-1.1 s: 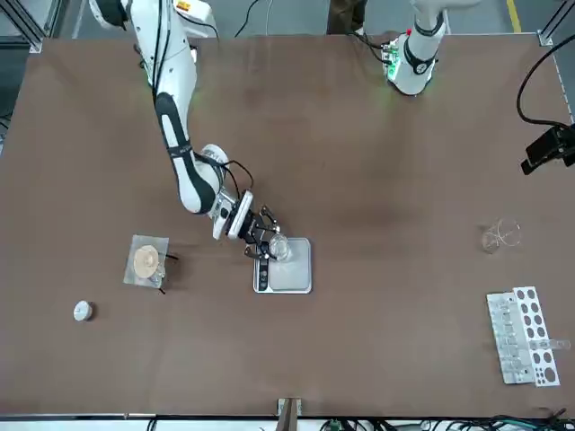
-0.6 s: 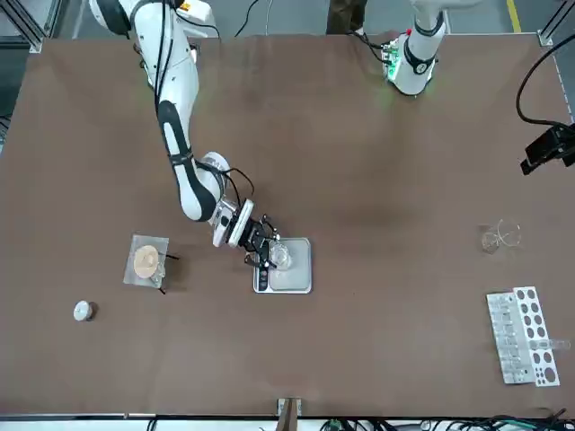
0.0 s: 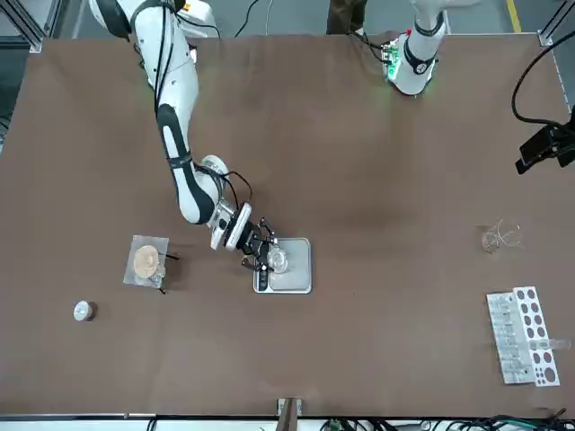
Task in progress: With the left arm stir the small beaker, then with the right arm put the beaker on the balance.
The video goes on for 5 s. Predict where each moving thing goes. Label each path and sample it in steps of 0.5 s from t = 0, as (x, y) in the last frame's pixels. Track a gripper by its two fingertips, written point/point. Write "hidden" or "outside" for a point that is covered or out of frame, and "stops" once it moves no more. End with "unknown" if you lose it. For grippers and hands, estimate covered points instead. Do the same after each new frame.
left gripper: (281, 250)/(272, 270) (284, 245)/(267, 275) (281, 243)/(261, 276) (272, 238)/(252, 271) (259, 237)/(237, 268) (247, 235)/(224, 264) (240, 235)/(217, 264) (236, 237)/(214, 266) (240, 235)/(216, 265) (237, 231)/(211, 259) (224, 225)/(199, 247)

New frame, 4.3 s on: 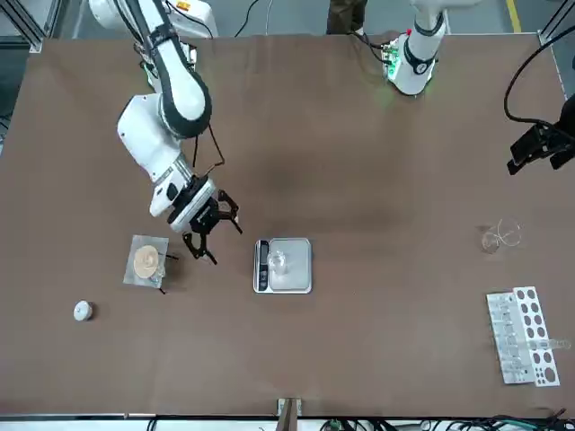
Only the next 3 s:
left gripper: (242, 233)/(217, 264) (229, 227)/(204, 252) (217, 221)/(191, 240) (190, 216)/(163, 228) (148, 211)/(117, 216) (108, 197)/(72, 197) (58, 172)/(18, 168)

